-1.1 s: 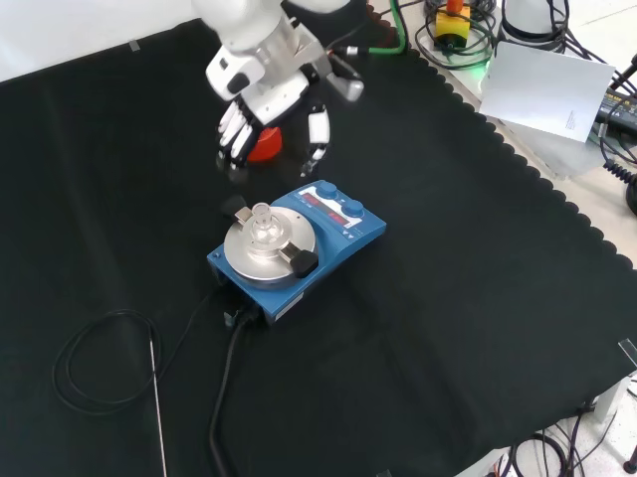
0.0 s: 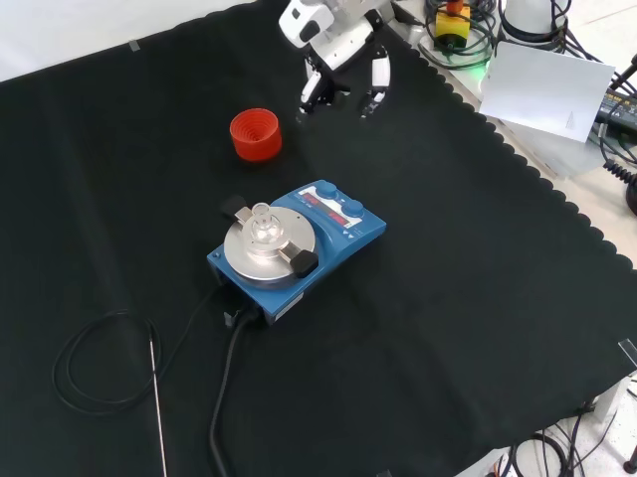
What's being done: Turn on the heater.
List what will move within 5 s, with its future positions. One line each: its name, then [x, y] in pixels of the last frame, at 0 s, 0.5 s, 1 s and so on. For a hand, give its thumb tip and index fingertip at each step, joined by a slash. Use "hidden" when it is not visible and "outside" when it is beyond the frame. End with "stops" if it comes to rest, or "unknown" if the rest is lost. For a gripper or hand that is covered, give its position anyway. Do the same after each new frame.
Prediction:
white five-fingered robot hand: [363, 116]/[301, 118] [379, 126]/[319, 142] [390, 138]/[332, 163] [397, 151]/[340, 180] [403, 160]/[347, 193] [405, 163]/[350, 197] [407, 165]/[353, 202] [407, 166]/[354, 204] [406, 165]/[352, 204] [410, 167]/[356, 206] [414, 169]/[360, 208]

